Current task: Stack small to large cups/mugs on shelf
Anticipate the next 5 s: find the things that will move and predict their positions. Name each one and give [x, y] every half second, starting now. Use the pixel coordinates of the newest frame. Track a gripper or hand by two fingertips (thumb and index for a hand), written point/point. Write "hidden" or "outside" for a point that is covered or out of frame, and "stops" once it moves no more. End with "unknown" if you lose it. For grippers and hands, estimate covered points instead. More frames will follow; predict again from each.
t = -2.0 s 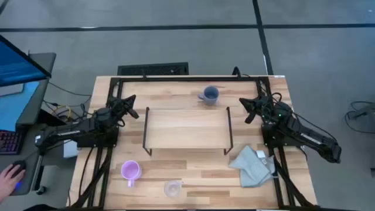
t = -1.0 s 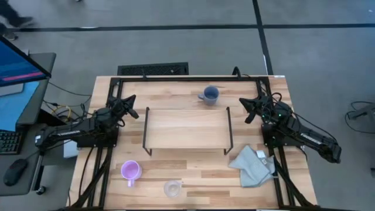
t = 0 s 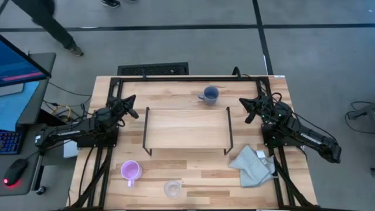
human hand on the right: outside outside outside outside outside outside [321, 10]/[318, 17] [362, 22]/[357, 32] outside [352, 56]/[349, 68] outside
robot's right gripper: [239, 99]/[239, 98] [239, 99]/[239, 98] [239, 99]/[239, 98] [239, 99]/[239, 98] [239, 99]/[239, 98] [239, 99]/[240, 98] [246, 97]/[246, 96] [244, 94]/[244, 93] [247, 94]/[247, 90] [247, 91]/[246, 88] [237, 96]/[238, 91]

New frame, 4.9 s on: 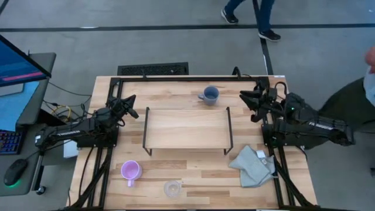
robot's right gripper: [240, 95]/[240, 91] [233, 99]/[234, 94] [225, 105]/[225, 100] [220, 104]/[221, 98] [224, 91]/[225, 86] [228, 78]/[230, 74] [220, 79]/[223, 76] [217, 81]/[220, 78] [216, 83]/[221, 77] [214, 84]/[220, 79] [213, 93]/[219, 88]

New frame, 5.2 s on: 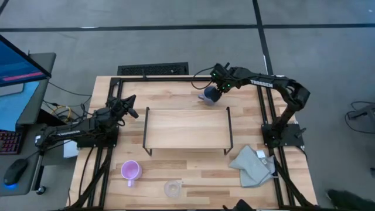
blue mug: [210, 96] [210, 96] [210, 96] [210, 97] [211, 98] [211, 95] [210, 92] [213, 90] [213, 95] [208, 110] [209, 117]
robot's right gripper: [214, 93]/[220, 88] [214, 94]/[218, 90] [214, 94]/[218, 91] [214, 93]/[218, 90] [214, 97]/[216, 95] [214, 96]/[215, 95] [211, 85]/[212, 84] [216, 80]/[216, 80] [217, 86]/[217, 85] [210, 106]/[210, 105] [212, 109]/[212, 108]

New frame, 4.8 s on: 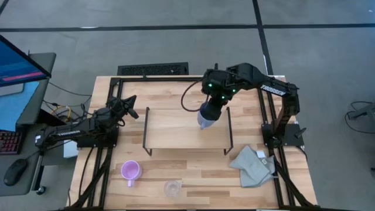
blue mug: [207, 116] [211, 119] [210, 123] [208, 123] [207, 123] [207, 125] stops
robot's right gripper: [210, 108]/[210, 107] [214, 112]/[214, 111] [212, 116]/[212, 115] [210, 116]/[210, 115] [208, 115]/[209, 114] [209, 118]/[210, 117] [206, 120]/[207, 118] [207, 121]/[208, 119] [207, 121]/[208, 119] [206, 123]/[209, 117] [206, 123]/[210, 116]

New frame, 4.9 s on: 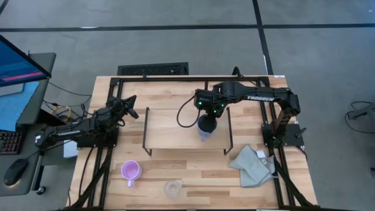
robot's right gripper: [206, 124]/[210, 117] [207, 118]/[211, 111] [209, 104]/[211, 100] [216, 89]/[216, 89] [241, 82]/[241, 82] [240, 94]/[240, 94] [242, 101]/[242, 101] [244, 106]/[244, 106] [243, 109]/[243, 109] [241, 111]/[241, 111] [241, 112]/[241, 111]

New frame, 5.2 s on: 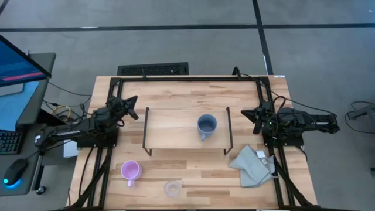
robot's left gripper: [137, 96]/[137, 96] [134, 93]/[135, 95] [128, 95]/[128, 101] [135, 107]/[134, 113] [132, 114]/[131, 118] [129, 127]/[128, 130] [128, 135]/[127, 137] [131, 145]/[131, 145] [131, 160]/[131, 160] [131, 160]/[131, 161] [132, 156]/[131, 160]

